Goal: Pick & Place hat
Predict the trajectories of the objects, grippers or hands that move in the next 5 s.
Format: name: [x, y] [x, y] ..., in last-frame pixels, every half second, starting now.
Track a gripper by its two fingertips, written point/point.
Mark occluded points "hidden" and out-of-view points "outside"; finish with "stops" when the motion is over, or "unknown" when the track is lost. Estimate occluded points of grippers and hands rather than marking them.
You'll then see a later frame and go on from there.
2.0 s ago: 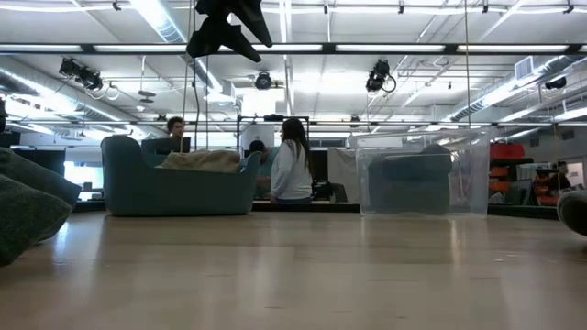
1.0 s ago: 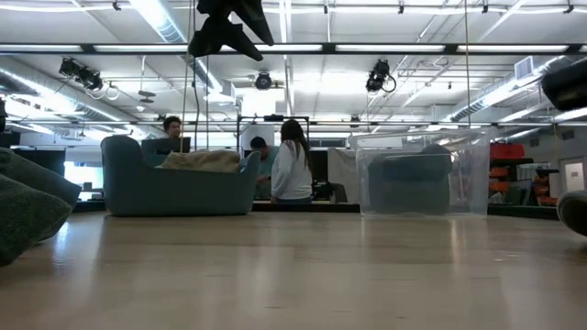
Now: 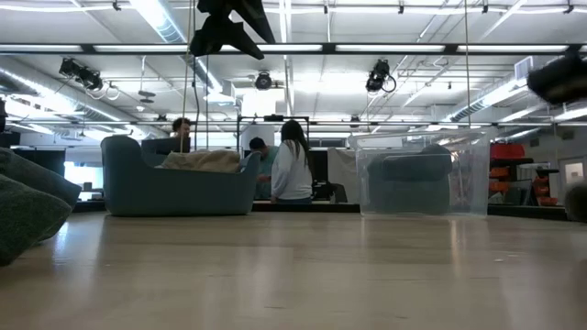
dark gray knit hat: [582, 203] [511, 95] [451, 37] [420, 56] [408, 88] [425, 126] [430, 164] [429, 174] stops
robot's left gripper: [262, 59]/[272, 45] [266, 54]/[276, 40] [272, 43]/[282, 26] [272, 43]/[281, 26] [272, 45]/[282, 29] [272, 45]/[281, 30] [272, 45]/[281, 30] [272, 45]/[281, 30] [267, 29]/[276, 8] [108, 34]/[125, 14] outside
robot's right gripper: outside [542, 13]/[540, 13] [431, 9]/[430, 9] [421, 27]/[421, 27] [408, 64]/[407, 64] [422, 102]/[421, 101] [425, 139]/[423, 138] [432, 142]/[421, 137] [423, 95]/[415, 90] [390, 24]/[385, 32] [396, 8]/[387, 20]

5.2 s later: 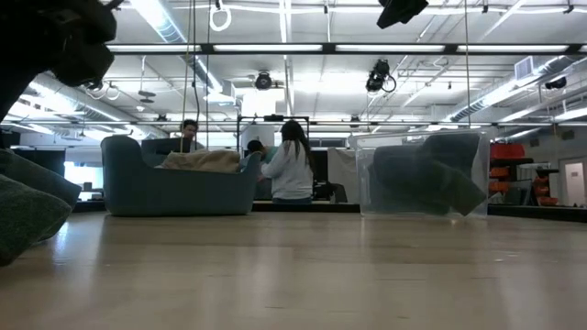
dark gray knit hat: [429, 174] [429, 174] [429, 174] [429, 174] [429, 174] [429, 174] [429, 174] [429, 174] [429, 177] [428, 184] [432, 188]
dark gray knit hat: [20, 204] [40, 185] [152, 153] [291, 125] [324, 101] [335, 107] [371, 97] [417, 75] [430, 93] [423, 141] [427, 151]
robot's left gripper: outside outside [196, 68]/[197, 68] [281, 73]/[282, 72] [305, 52]/[306, 51] [304, 52]/[306, 51] [297, 62]/[308, 48] stops
robot's right gripper: [394, 14]/[384, 26] [392, 14]/[381, 27] outside/[365, 16] outside/[333, 26] [331, 85]/[333, 86] [349, 110]/[348, 108] [369, 112]/[369, 112] [421, 60]/[422, 60] [430, 94]/[431, 93] [432, 147]/[431, 147] [430, 152]/[430, 150]

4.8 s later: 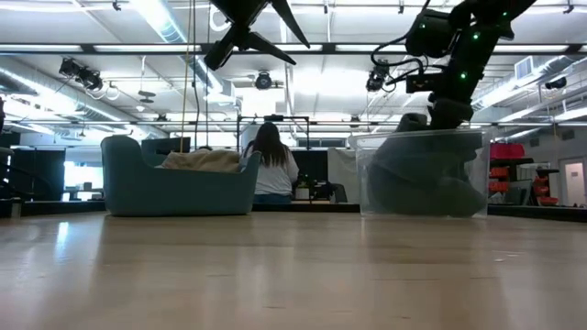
dark gray knit hat: [427, 187] [438, 189] stops
dark gray knit hat: [422, 152] [432, 149] stops
clear plastic bin: [423, 173] [433, 172] stops
robot's left gripper: [296, 63]/[309, 48] [294, 48]/[306, 32] outside [217, 0]/outside [184, 23]/[185, 8] [163, 38]/[162, 31] [157, 59]/[156, 54] [157, 72]/[156, 67] stops
robot's right gripper: [429, 149]/[429, 148] [437, 135]/[437, 134] [415, 33]/[415, 47] outside outside outside/[473, 19] [493, 13]/[476, 37] [483, 35]/[469, 56] [464, 60]/[463, 61] [452, 82]/[452, 82] [446, 97]/[446, 97]

